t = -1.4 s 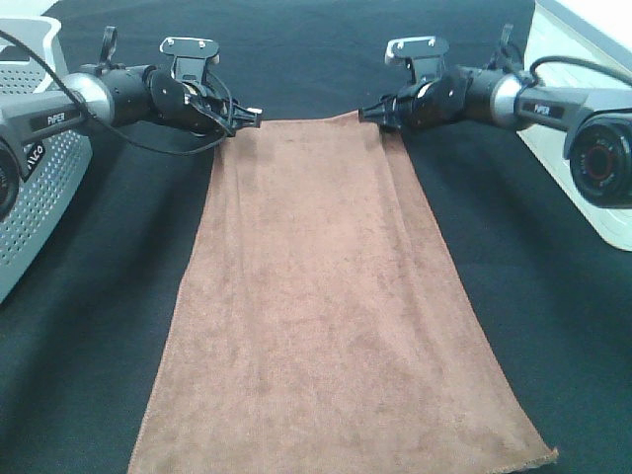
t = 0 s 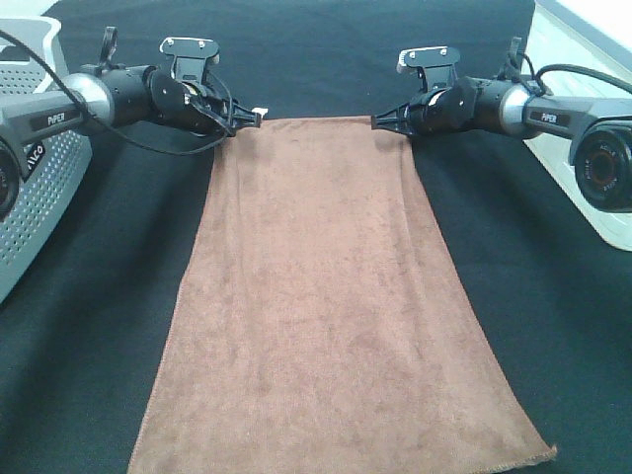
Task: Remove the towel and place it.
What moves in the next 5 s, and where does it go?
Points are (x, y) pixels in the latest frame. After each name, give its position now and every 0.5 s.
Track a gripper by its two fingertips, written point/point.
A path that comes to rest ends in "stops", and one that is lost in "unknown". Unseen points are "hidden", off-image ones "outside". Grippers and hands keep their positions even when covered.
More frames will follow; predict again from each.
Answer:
left gripper: (260, 122)/(260, 118) (260, 122)/(260, 118) (260, 123)/(260, 118) (259, 118)/(260, 111) (253, 97)/(258, 83) outside outside outside outside outside outside
right gripper: (372, 124)/(372, 119) (376, 125)/(376, 120) (382, 124)/(382, 119) (388, 111)/(387, 104) (391, 55)/(386, 45) outside outside outside outside outside outside

